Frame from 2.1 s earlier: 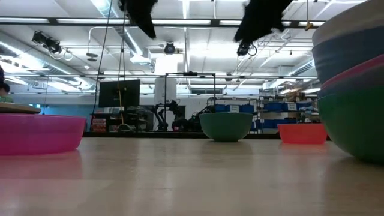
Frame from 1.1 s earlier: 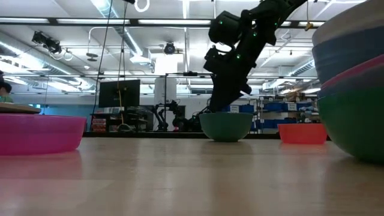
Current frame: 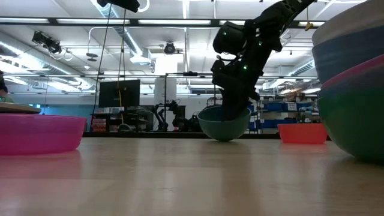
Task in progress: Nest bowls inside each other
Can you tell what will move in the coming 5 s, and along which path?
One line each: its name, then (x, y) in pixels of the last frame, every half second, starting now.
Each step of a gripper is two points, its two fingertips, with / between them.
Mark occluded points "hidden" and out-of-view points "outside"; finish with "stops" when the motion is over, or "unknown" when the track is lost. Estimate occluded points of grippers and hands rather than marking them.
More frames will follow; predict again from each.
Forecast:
small dark green bowl: (224, 123) (228, 127) (237, 100) (247, 74) (308, 48) (359, 28) (368, 31) (369, 34) (373, 46) stops
robot's left gripper: (137, 11)/(139, 7) (137, 11)/(139, 7) (137, 11)/(139, 7) (138, 11)/(139, 7) (138, 10)/(140, 6) (138, 10)/(140, 6) (138, 10)/(140, 6) (138, 10)/(140, 6) (134, 13)/(135, 7) (55, 64)/(44, 54) (23, 109)/(5, 108)
robot's right gripper: (222, 120)/(227, 121) (221, 120)/(227, 120) (226, 122)/(227, 122) (237, 56)/(237, 56) outside outside outside outside outside outside outside

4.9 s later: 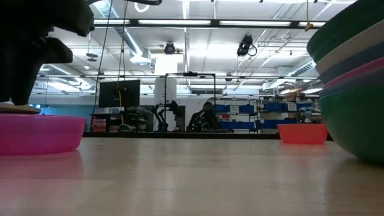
translucent pink bowl: (30, 134) (30, 134) (31, 134) (85, 97) (241, 1) (318, 13) hidden hidden hidden hidden hidden
small red bowl: (303, 133) (303, 133) (303, 133) (303, 133) (303, 133) (303, 133) (303, 133) (303, 133) (303, 133) (303, 129) (302, 117)
robot's left gripper: (20, 104)/(1, 101) (20, 115)/(2, 115) (19, 147)/(1, 152) (57, 122)/(57, 122) outside outside outside outside outside outside outside
robot's right gripper: outside outside outside (322, 5)/(319, 15) (331, 41)/(334, 43) (317, 46)/(322, 47) (317, 47)/(321, 48) (316, 48)/(321, 49) (279, 79)/(283, 79) (280, 117)/(283, 116) (285, 135)/(287, 132)

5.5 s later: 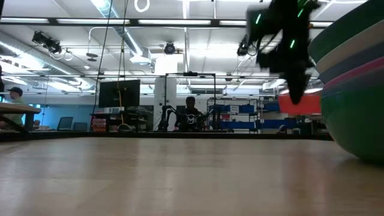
small dark green bowl: (374, 47) (374, 47) (374, 47) (374, 47) (374, 47) (374, 47) (333, 44) (296, 45) (263, 47) (229, 60) (195, 74)
small red bowl: (302, 105) (337, 53) (366, 14) (366, 29) hidden hidden hidden hidden hidden hidden hidden
stack of multicoloured bowls: (381, 91) (381, 91) (381, 91) (381, 91) (381, 91) (381, 91) (351, 89) (319, 90) (285, 92) (245, 98) (205, 104)
robot's right gripper: (295, 108)/(295, 108) outside outside outside outside outside outside outside outside/(370, 63) (284, 83)/(281, 90) (239, 69)/(238, 77)

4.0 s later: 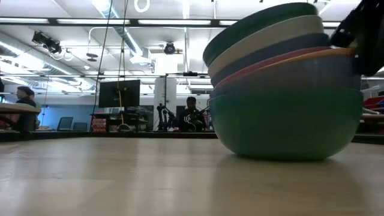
small dark green bowl: (263, 47) (229, 60) (195, 74) stops
stack of multicoloured bowls: (285, 92) (245, 98) (205, 104) stops
robot's left gripper: outside outside outside outside outside outside outside (112, 22)/(113, 20) (95, 18)/(94, 15) (97, 39)/(95, 36) (101, 55)/(99, 53)
robot's right gripper: outside/(370, 63) (284, 83)/(281, 90) (239, 69)/(238, 77) outside outside outside outside outside outside (310, 12)/(302, 18) (309, 43)/(301, 48)

